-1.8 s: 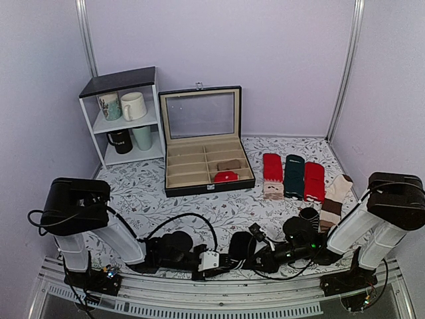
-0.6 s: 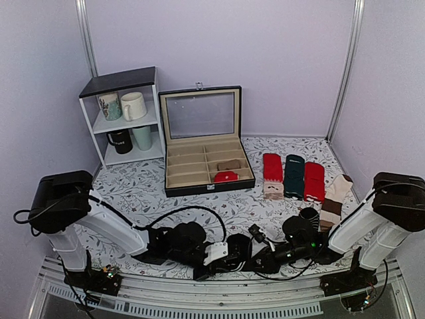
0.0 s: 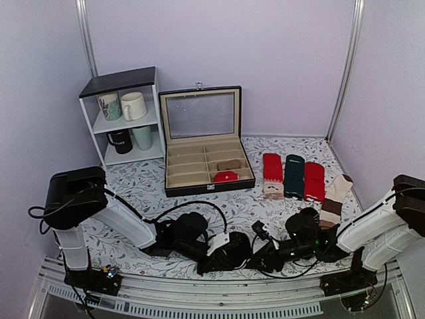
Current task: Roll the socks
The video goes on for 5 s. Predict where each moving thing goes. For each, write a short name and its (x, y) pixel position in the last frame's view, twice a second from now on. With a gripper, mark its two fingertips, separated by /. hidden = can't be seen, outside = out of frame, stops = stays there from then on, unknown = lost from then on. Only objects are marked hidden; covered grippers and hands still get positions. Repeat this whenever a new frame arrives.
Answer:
robot's left gripper: (230, 268)/(230, 268) (231, 268)/(231, 268) (230, 268)/(230, 268) (230, 268)/(230, 268) (230, 268)/(230, 268) (221, 257)/(222, 263) (225, 257)/(226, 266) (234, 258)/(235, 269) (238, 262)/(239, 271) (238, 268)/(238, 269) (236, 267)/(236, 268)
robot's right gripper: (247, 264)/(252, 257) (257, 258)/(262, 245) (245, 267)/(249, 251) (242, 269)/(245, 255) (244, 269)/(245, 264) (244, 267)/(245, 264) (243, 268)/(245, 267) (244, 270)/(245, 269) (244, 271)/(245, 270) (245, 270)/(249, 267) (257, 258)/(261, 248)

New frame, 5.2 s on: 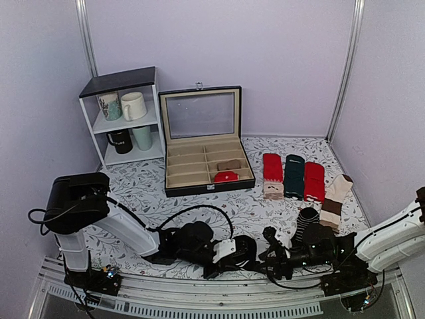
robot's left gripper: (237, 267)/(237, 268) (237, 267)/(237, 268) (238, 267)/(238, 268) (239, 261)/(240, 267) (230, 252)/(231, 262) (232, 258)/(232, 275) (236, 260)/(236, 276) (235, 259)/(236, 273) (236, 267)/(236, 268) stops
robot's right gripper: (254, 269)/(258, 257) (245, 271)/(248, 258) (245, 271)/(247, 263) (248, 268)/(249, 267) (246, 271)/(246, 270) (246, 272)/(246, 271) (246, 272)/(246, 272) (246, 272)/(246, 272) (246, 272)/(246, 272) (245, 271)/(248, 265) (257, 259)/(261, 248)

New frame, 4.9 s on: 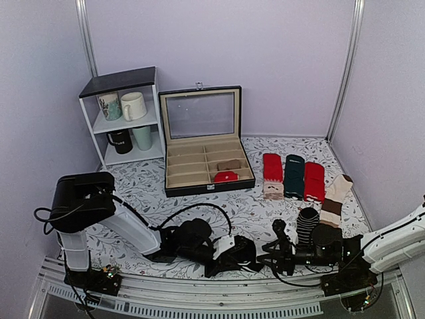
robot's left gripper: (238, 267)/(238, 267) (238, 267)/(238, 267) (238, 267)/(238, 267) (235, 262)/(236, 268) (214, 260)/(216, 269) (230, 256)/(231, 269) (233, 260)/(233, 274) (237, 268)/(237, 269) (237, 264)/(237, 265) (235, 259)/(235, 259) (236, 259)/(236, 259)
robot's right gripper: (257, 259)/(262, 248) (251, 268)/(256, 257) (245, 269)/(247, 261) (242, 268)/(243, 265) (239, 269)/(240, 268) (243, 272)/(244, 271) (243, 272)/(244, 271) (244, 272)/(245, 271) (251, 261)/(255, 256) (248, 272)/(254, 260) (247, 265)/(254, 253)

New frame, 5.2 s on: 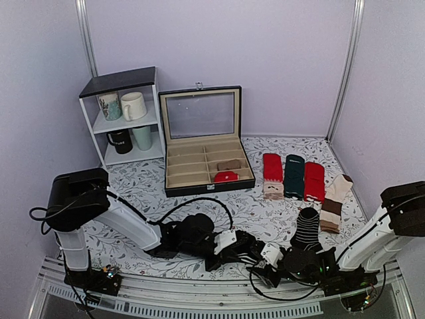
black sock with white cuff stripes: (244, 250) (243, 250) (239, 255) (233, 260) (232, 261) (232, 260) stops
robot's left gripper: (237, 259)/(237, 259) (237, 260)/(237, 260) (221, 253)/(223, 263) (221, 259)/(220, 272) (225, 265)/(223, 275) (227, 266)/(227, 267) (231, 265)/(231, 266) (232, 265)/(232, 266) (232, 265)/(232, 265) (212, 247)/(214, 257) (221, 254)/(221, 267)
robot's right gripper: (247, 268)/(254, 255) (248, 262)/(251, 258) (243, 269)/(244, 268) (241, 274)/(242, 273) (238, 274)/(239, 273) (239, 270)/(245, 264) (246, 269)/(251, 256) (239, 268)/(243, 256) (239, 267)/(240, 264) (233, 270)/(234, 268) (230, 268)/(231, 267)

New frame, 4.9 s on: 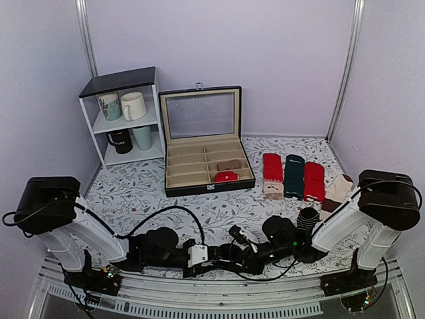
robot's left gripper: (220, 254)/(221, 267) (223, 262)/(223, 273) (222, 265)/(222, 266) (221, 262)/(221, 262) (222, 261)/(222, 261) (222, 261)/(222, 261) (222, 261)/(222, 261) (210, 248)/(212, 256) (212, 250)/(214, 264) (216, 251)/(217, 263) (215, 257)/(216, 273)
robot's right gripper: (230, 268)/(231, 266) (229, 268)/(230, 267) (228, 269)/(230, 266) (246, 260)/(251, 250) (237, 269)/(240, 255) (231, 266)/(234, 253) (230, 265)/(233, 257) (229, 262)/(231, 259) (228, 261)/(230, 259) (229, 265)/(230, 264) (229, 265)/(231, 264)

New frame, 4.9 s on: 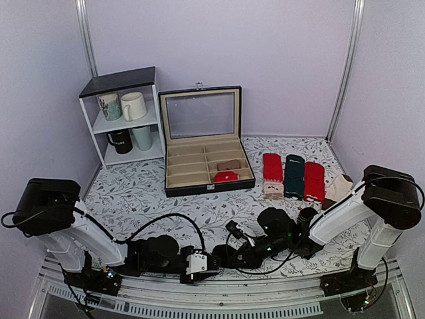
robot's left gripper: (217, 260)/(218, 273) (215, 252)/(218, 269) (217, 260)/(218, 268) (218, 263)/(218, 264) (221, 260)/(221, 261) (223, 261)/(223, 262) (223, 261)/(223, 262) (216, 258)/(217, 265) (217, 254)/(218, 266) (218, 253)/(219, 265) (222, 259)/(222, 260)
robot's right gripper: (229, 265)/(231, 263) (229, 265)/(231, 264) (229, 265)/(231, 264) (228, 266)/(230, 263) (245, 263)/(249, 252) (233, 268)/(236, 255) (231, 260)/(232, 258) (229, 260)/(230, 258) stops

